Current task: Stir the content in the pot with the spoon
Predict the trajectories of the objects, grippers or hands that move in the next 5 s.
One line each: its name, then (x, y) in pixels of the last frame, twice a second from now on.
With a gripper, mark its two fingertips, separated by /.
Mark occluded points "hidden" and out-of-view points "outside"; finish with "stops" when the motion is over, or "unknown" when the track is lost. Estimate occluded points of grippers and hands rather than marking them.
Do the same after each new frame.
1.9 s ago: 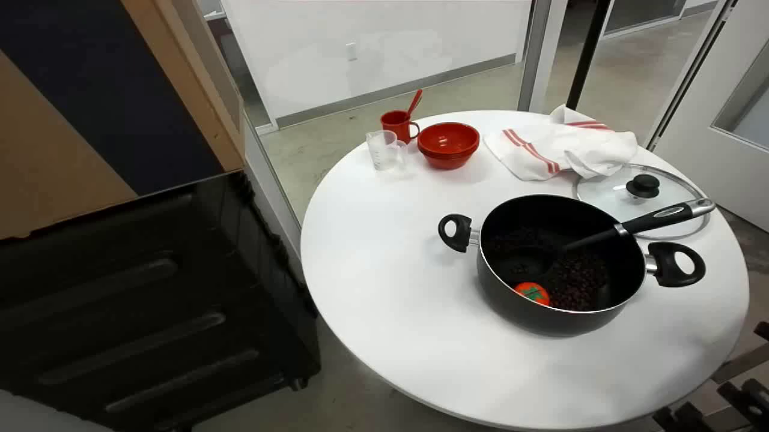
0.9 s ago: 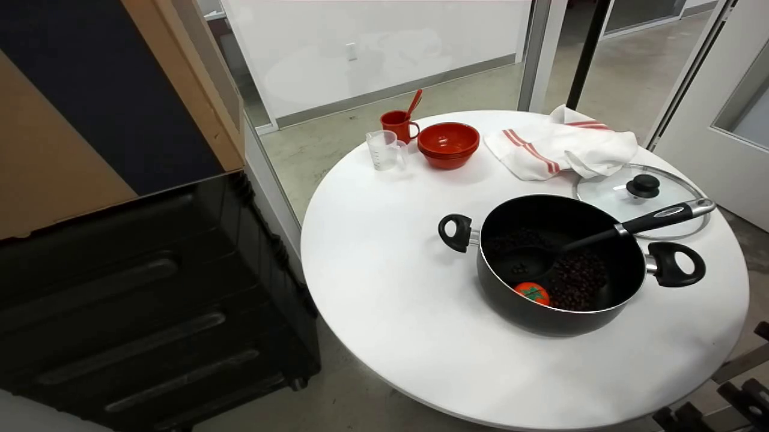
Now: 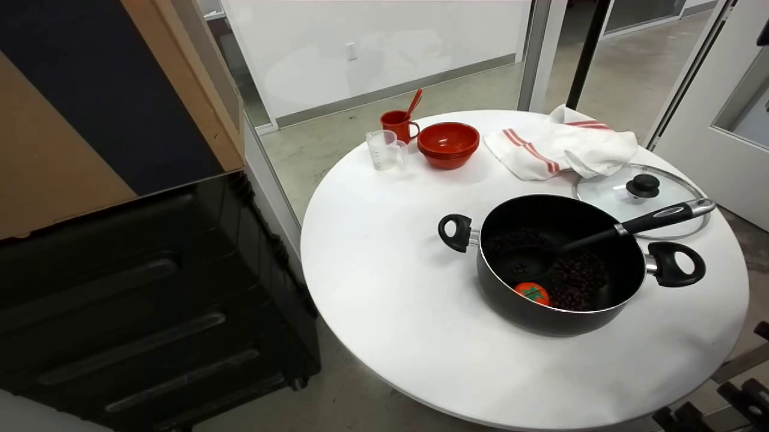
black serving spoon: (603, 238) (603, 238) (603, 238) (603, 238) (603, 238) (603, 238) (603, 238) (602, 238) (599, 229) (609, 217) (635, 212)
gripper: (768, 41)/outside outside outside (732, 142)/(760, 195) (718, 155)/(745, 204) (708, 169)/(738, 216) (702, 185)/(733, 230) (700, 205)/(713, 224) (696, 207)/(706, 223) (718, 170)/(725, 186) outside

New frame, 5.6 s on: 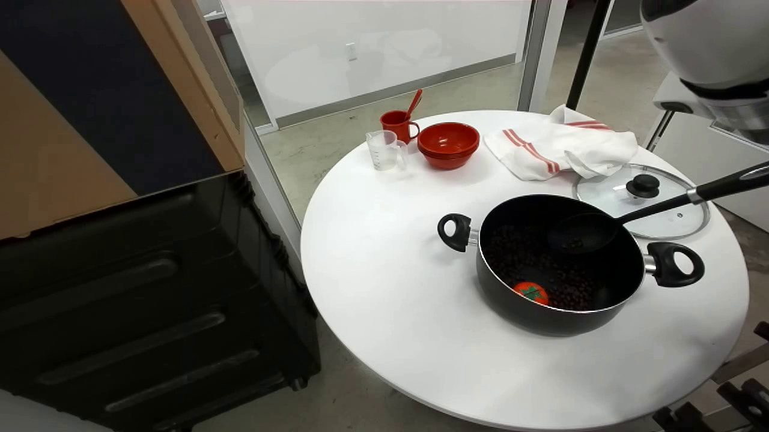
black serving spoon: (666, 206) (686, 235) (688, 256) (645, 238) (608, 222) (609, 213) (616, 216) (623, 233) (631, 250) (607, 239) (577, 225)
black two-handled pot: (561, 263) (561, 263) (563, 264) (564, 264) (564, 264) (564, 264) (564, 264) (564, 264) (564, 264) (554, 261) (543, 258)
red tomato: (530, 298) (530, 298) (532, 298) (532, 298) (532, 298) (532, 298) (532, 298) (532, 300) (531, 301) (519, 296) (506, 291)
gripper: outside outside outside outside (730, 186)/(737, 205) (730, 176)/(738, 196) (738, 158)/(746, 177) (758, 170)/(768, 189) (755, 193)/outside (748, 203)/(764, 222) (687, 190)/(695, 209)

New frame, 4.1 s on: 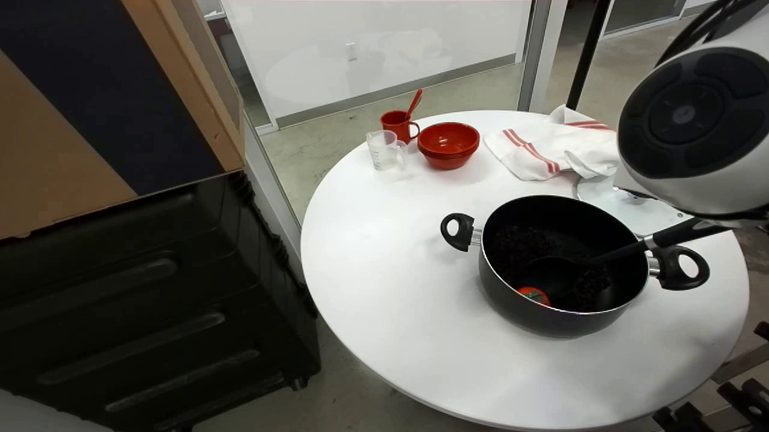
black serving spoon: (632, 252) (603, 237) (573, 223) (586, 204) (616, 192) (653, 211) (650, 237) (631, 261) (610, 266) (597, 260) (564, 206)
black two-handled pot: (564, 264) (552, 261) (541, 257) (533, 254) stops
red tomato: (531, 301) (518, 296) (504, 290) (495, 285) (489, 282) (489, 282) (489, 282) (490, 283) (481, 276) (477, 271) (475, 256)
gripper: (753, 195)/(768, 215) (743, 203)/(758, 222) (681, 188)/(688, 207) (670, 168)/(675, 186) (735, 141)/(745, 159) outside outside (746, 196)/(766, 214) (716, 214)/(733, 234) (706, 211)/(720, 231) (667, 161)/(675, 180)

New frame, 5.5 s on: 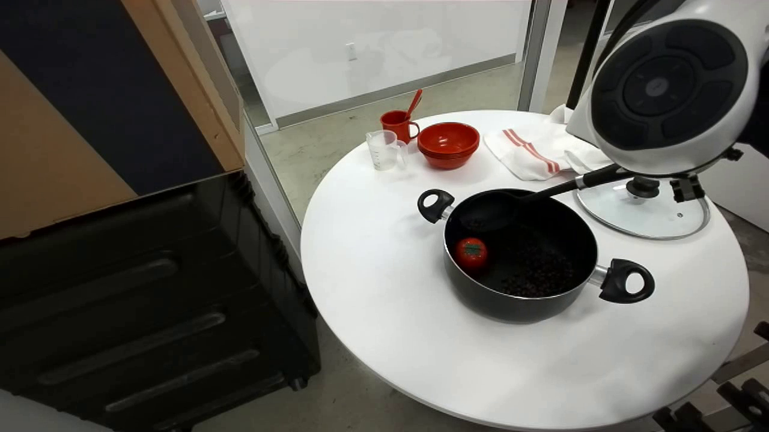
black serving spoon: (561, 190) (587, 167) (611, 150) (616, 166) (595, 173) (564, 168) (523, 171) (502, 176) (520, 170) (555, 157) (590, 145)
black two-handled pot: (521, 253) (521, 253) (521, 253) (521, 253) (521, 253) (521, 253) (508, 259) (497, 264) stops
red tomato: (471, 253) (471, 253) (471, 253) (471, 253) (471, 253) (471, 253) (461, 259) (452, 265) stops
gripper: (667, 146)/(673, 165) (686, 113)/(693, 131) (732, 89)/(740, 108) (743, 110)/(754, 130) (692, 108)/(704, 125) (645, 86)/(656, 102) (581, 72)/(594, 85) (545, 73)/(559, 85) (589, 59)/(601, 73) (641, 39)/(653, 54) (684, 62)/(695, 78)

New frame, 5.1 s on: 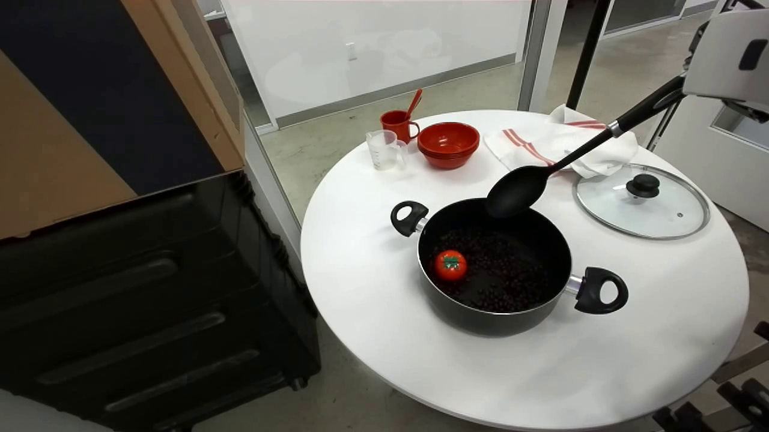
black serving spoon: (595, 143) (596, 140) (587, 142) (576, 152) (562, 169) (532, 180) (488, 194) (483, 193) (497, 175) (520, 171) (527, 195)
black two-handled pot: (495, 265) (495, 265) (495, 265) (495, 265) (495, 265) (494, 266) (485, 269) (475, 274) stops
red tomato: (451, 266) (451, 266) (451, 266) (451, 266) (451, 266) (449, 267) (442, 269) (434, 272) stops
gripper: (686, 63)/(697, 80) (691, 60)/(701, 77) (673, 57)/(684, 72) (651, 65)/(662, 79) (635, 86)/(647, 99) (596, 87)/(608, 99) (532, 103)/(545, 115) (527, 100)/(540, 112) (542, 84)/(554, 97) (594, 74)/(604, 88) (602, 114)/(613, 127)

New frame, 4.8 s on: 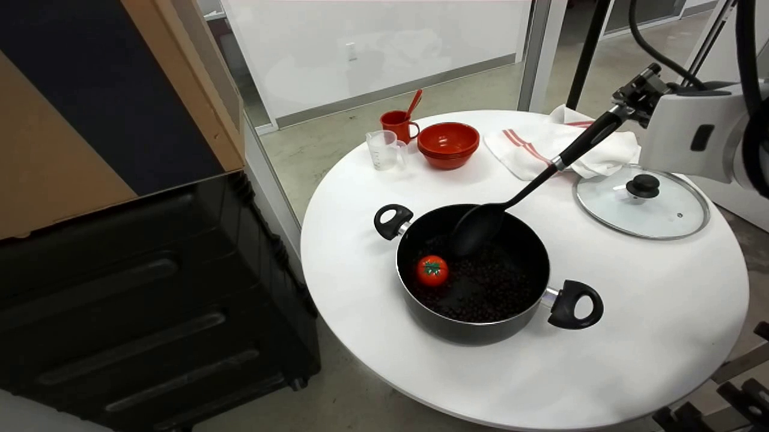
black serving spoon: (541, 179) (506, 219) (469, 230) (456, 234) (459, 209) (482, 170) (514, 142) (537, 121) (571, 104) (599, 119) (622, 146)
black two-handled pot: (475, 274) (475, 274) (460, 278) (448, 283) stops
red tomato: (433, 271) (431, 270) hidden (409, 280) stops
gripper: (613, 97)/(623, 111) (568, 135)/(580, 147) (522, 150)/(534, 161) (497, 151)/(511, 160) (506, 114)/(519, 124) (531, 74)/(543, 85) (576, 45)/(588, 57) (611, 26)/(622, 39) (659, 23)/(667, 40) (717, 39)/(721, 59) (765, 90)/(766, 110)

